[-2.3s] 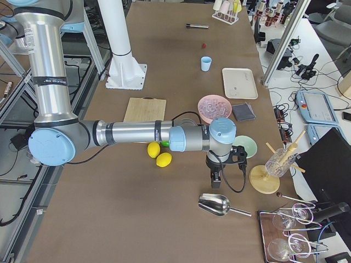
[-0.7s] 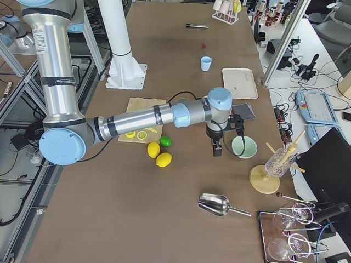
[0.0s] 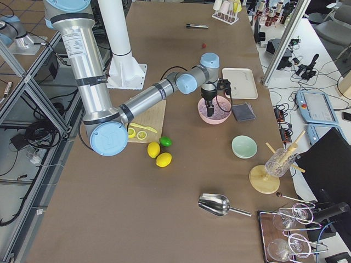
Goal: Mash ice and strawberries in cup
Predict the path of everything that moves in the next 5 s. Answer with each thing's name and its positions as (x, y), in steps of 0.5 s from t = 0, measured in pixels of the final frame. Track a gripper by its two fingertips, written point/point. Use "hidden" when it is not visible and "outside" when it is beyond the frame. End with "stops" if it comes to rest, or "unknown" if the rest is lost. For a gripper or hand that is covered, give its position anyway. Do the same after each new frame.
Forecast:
clear ice cube: hidden hidden hidden (208, 110) (208, 110) (208, 110) (208, 110) (208, 110) (208, 110) (210, 106) (213, 95)
robot's right gripper: (207, 105)/(209, 116) (209, 100)/(210, 109) (211, 100)/(210, 108) (211, 104)/(210, 110) (211, 103)/(210, 110) (211, 103)/(209, 109) (212, 103)/(209, 108) (211, 106)/(208, 110) (210, 107)/(208, 111) (209, 109)/(208, 111) (212, 105)/(211, 107)

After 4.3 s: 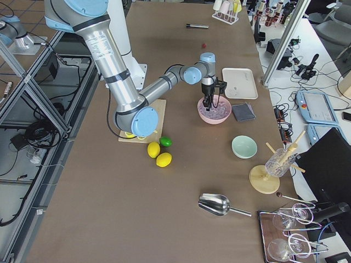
clear ice cube: (208, 110) (212, 99) (215, 89) (216, 80) (213, 71) (210, 62) hidden hidden hidden hidden hidden
robot's right gripper: (210, 108)/(208, 111) (209, 108)/(208, 110) (216, 96)/(215, 98) (217, 72)/(216, 75) (212, 57)/(210, 59) (212, 53)/(211, 56) (207, 55)/(205, 58) (207, 54)/(204, 60) (211, 64)/(207, 71) (212, 87)/(208, 94) (212, 102)/(209, 107)

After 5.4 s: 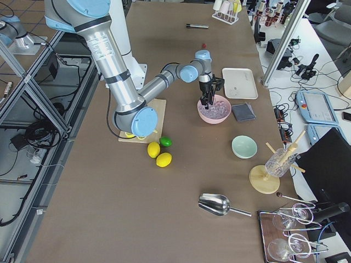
clear ice cube: (207, 106) (207, 106) (207, 106) (211, 93) hidden hidden hidden hidden hidden hidden hidden
robot's right gripper: (211, 104)/(207, 109) (208, 105)/(205, 109) (207, 106)/(206, 108) (212, 93)/(211, 95) (218, 66)/(217, 68) (213, 57)/(212, 60) (206, 57)/(205, 60) (211, 52)/(208, 60) (214, 71)/(209, 80) (214, 93)/(208, 100) (211, 100)/(207, 104)

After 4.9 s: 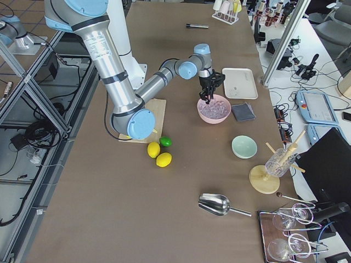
robot's right gripper: (212, 99)/(208, 104) (208, 98)/(205, 103) (205, 99)/(202, 103) (206, 100)/(203, 104) (205, 103)/(204, 105) (211, 94)/(210, 97) (217, 67)/(216, 69) (215, 56)/(214, 58) (210, 55)/(209, 58) (210, 54)/(208, 61) (217, 71)/(217, 81)

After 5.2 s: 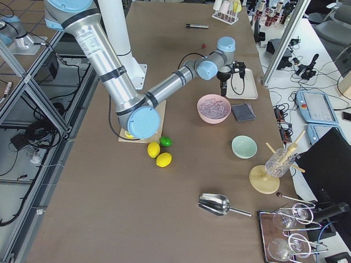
red strawberry: (204, 45) (204, 45) (204, 45) (204, 45) (204, 46) (205, 46) (205, 47) (207, 46) (212, 43) hidden hidden
robot's left gripper: outside/(204, 3) (207, 20)/(207, 25) (206, 29)/(206, 34) (203, 33)/(204, 38) (204, 39)/(204, 44) (205, 42)/(205, 48) (205, 45)/(205, 49) (207, 46)/(207, 48) (212, 44)/(212, 46) (210, 55)/(211, 57) (209, 56)/(211, 59)
robot's right gripper: (222, 83)/(222, 95) (221, 137)/(223, 154) (192, 170)/(192, 190) (186, 176)/(185, 197) (185, 176)/(185, 197) (184, 177)/(183, 198) (185, 177)/(184, 198) (186, 176)/(186, 197) stops

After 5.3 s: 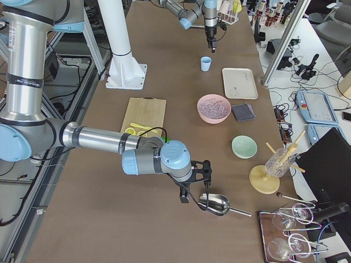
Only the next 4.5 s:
metal muddler with black tip: (197, 26) (197, 26) (197, 26) (197, 26) (197, 26) (197, 26) (198, 26) (198, 27) (207, 26) (223, 24)
robot's left gripper: (209, 49)/(212, 53) (210, 28)/(212, 33) (209, 17)/(209, 23) (207, 18)/(207, 24) (206, 19)/(206, 24) (204, 23)/(204, 28) (203, 26)/(203, 31) (202, 28)/(202, 29) (210, 26)/(210, 28) (230, 23)/(229, 24)
robot's right gripper: (187, 176)/(187, 197) (189, 175)/(189, 196) (191, 172)/(192, 192) (188, 176)/(188, 196) (185, 181)/(183, 201) (185, 181)/(182, 202) stops

